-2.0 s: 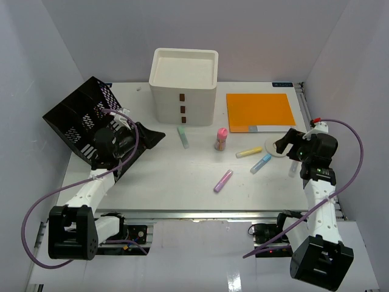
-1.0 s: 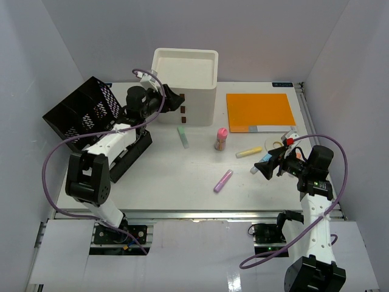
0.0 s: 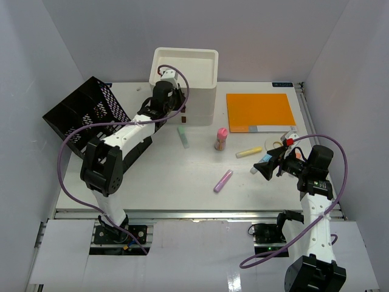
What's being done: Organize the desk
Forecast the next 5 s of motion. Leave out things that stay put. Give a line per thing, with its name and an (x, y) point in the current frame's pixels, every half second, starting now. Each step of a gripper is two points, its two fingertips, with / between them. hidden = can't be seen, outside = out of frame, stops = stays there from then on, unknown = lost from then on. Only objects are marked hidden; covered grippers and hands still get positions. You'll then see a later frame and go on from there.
white top drawer with brown handle: (183, 88) (182, 96) stops
green highlighter: (183, 137) (183, 137) (183, 137) (183, 137) (183, 137) (183, 137) hidden hidden hidden (188, 130) (178, 91)
robot's left gripper: (182, 98)/(184, 98) (179, 108)/(180, 108) (179, 119)/(180, 119) (173, 131)/(185, 132) (173, 144)/(188, 143) (174, 144)/(189, 142) (177, 139)/(189, 138) (179, 140)/(185, 139) (184, 151)/(189, 152) (184, 136)/(188, 137) (178, 91)/(181, 86)

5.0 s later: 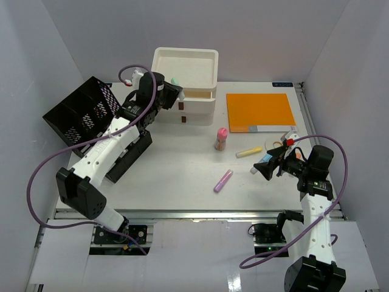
green highlighter: (177, 89) (175, 94) (177, 93) (185, 94) hidden hidden hidden hidden hidden hidden hidden
purple highlighter: (223, 181) (223, 181) (223, 181) (223, 181) (223, 181) (223, 181) (223, 181) (223, 181) (208, 161) (187, 106) hidden
robot's left gripper: (178, 93)/(180, 88) (175, 101)/(177, 95) (178, 99)/(180, 93) (178, 102)/(183, 87) (166, 116)/(179, 110) (160, 149)/(176, 154) (151, 144)/(168, 149) (148, 143)/(166, 147) (147, 143)/(165, 147) stops
robot's right gripper: (254, 164)/(267, 151) (254, 164)/(267, 151) (254, 164)/(267, 151) (254, 164)/(267, 151) (251, 169)/(262, 152) (242, 174)/(240, 151) (232, 191)/(221, 176) (226, 186)/(219, 177) (217, 179)/(215, 174) (184, 99)/(185, 94) (186, 90)/(188, 85)

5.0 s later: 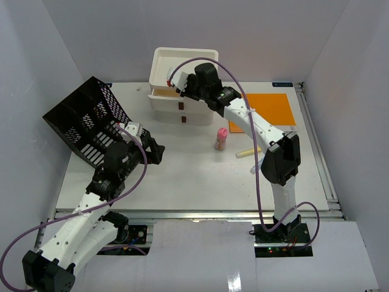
purple highlighter: hidden hidden (184, 106) (185, 101) (185, 96) hidden hidden hidden hidden hidden hidden
robot's left gripper: (145, 143)/(164, 146) (145, 143)/(164, 146) (145, 143)/(164, 146) (145, 143)/(163, 146) (145, 143)/(164, 146) (145, 143)/(164, 146) (145, 143)/(164, 146) (145, 143)/(164, 146) (156, 140)/(172, 142) (166, 114)/(181, 115) (177, 104)/(192, 105)
robot's right gripper: (186, 90)/(188, 84) (186, 96)/(186, 91) (184, 107)/(184, 102) (185, 102)/(186, 96) (188, 94)/(189, 89) (188, 95)/(189, 87) (187, 96)/(188, 82) (187, 96)/(189, 80) (189, 88)/(195, 71) (214, 112)/(222, 97) (225, 123)/(232, 109)

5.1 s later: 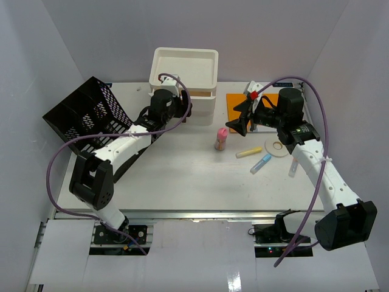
white top drawer with brown handle: (182, 94) (182, 94) (182, 95) (180, 102) stops
yellow highlighter: (249, 152) (249, 152) (249, 152) (249, 152) (249, 152) (249, 152) (249, 152) (249, 151) (249, 148) (236, 136) (205, 104)
robot's left gripper: (176, 103)/(191, 104) (178, 103)/(187, 104) (182, 105)/(183, 105) (177, 116)/(180, 117) (174, 117)/(191, 120) (160, 133)/(177, 141) (147, 137)/(167, 145) (146, 137)/(166, 144) (147, 138)/(166, 146) (151, 140)/(169, 149) (153, 141)/(171, 151)
robot's right gripper: (225, 123)/(233, 108) (228, 124)/(235, 110) (230, 128)/(238, 113) (234, 133)/(243, 118) (242, 154)/(243, 135) (246, 165)/(244, 151) (249, 158)/(247, 146) (250, 155)/(249, 143) (249, 151)/(249, 147) (246, 137)/(246, 132) (204, 108)/(205, 102)

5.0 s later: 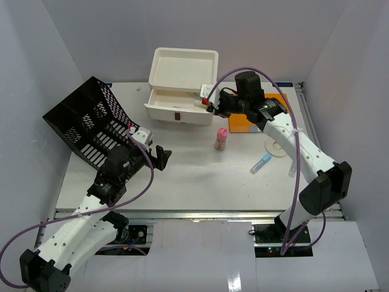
yellow highlighter: (207, 106) (189, 97) (189, 105) stops
blue highlighter: (261, 164) (261, 164) (261, 164) (261, 164) (261, 164) (261, 164) hidden hidden (229, 148) (186, 103) (177, 96)
robot's left gripper: (153, 141)/(171, 151) (156, 142)/(173, 152) (169, 147)/(183, 157) (223, 150)/(235, 162) (248, 153)/(261, 162) (251, 156)/(263, 167) (255, 160)/(262, 166) (251, 163)/(255, 167) (234, 162)/(238, 166) (183, 106)/(187, 104) (176, 98)/(178, 93)
robot's right gripper: (207, 109)/(208, 104) (184, 99)/(186, 93) (211, 99)/(220, 82) (272, 143)/(286, 138) (277, 149)/(291, 147) stops

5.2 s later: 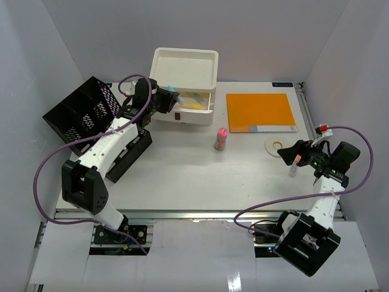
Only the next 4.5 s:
blue highlighter: (175, 95) (173, 99) (173, 103) stops
orange highlighter: (295, 165) (295, 165) (295, 165) (295, 165) (295, 165) (295, 165) (295, 165) (293, 159) (291, 154) (222, 109)
robot's left gripper: (176, 99)/(177, 94) (175, 100)/(176, 94) (174, 105)/(178, 91) (164, 67)/(177, 57) (165, 102)/(180, 105) (155, 135)/(171, 143) (152, 139)/(168, 148) (151, 142)/(168, 151) stops
robot's right gripper: (279, 150)/(292, 147) (279, 150)/(292, 147) (279, 150)/(292, 147) (279, 150)/(292, 148) (287, 151)/(303, 153) (289, 161)/(307, 164) (289, 166)/(306, 169) (296, 164)/(301, 164) (283, 148)/(287, 147) (221, 110)/(222, 105)

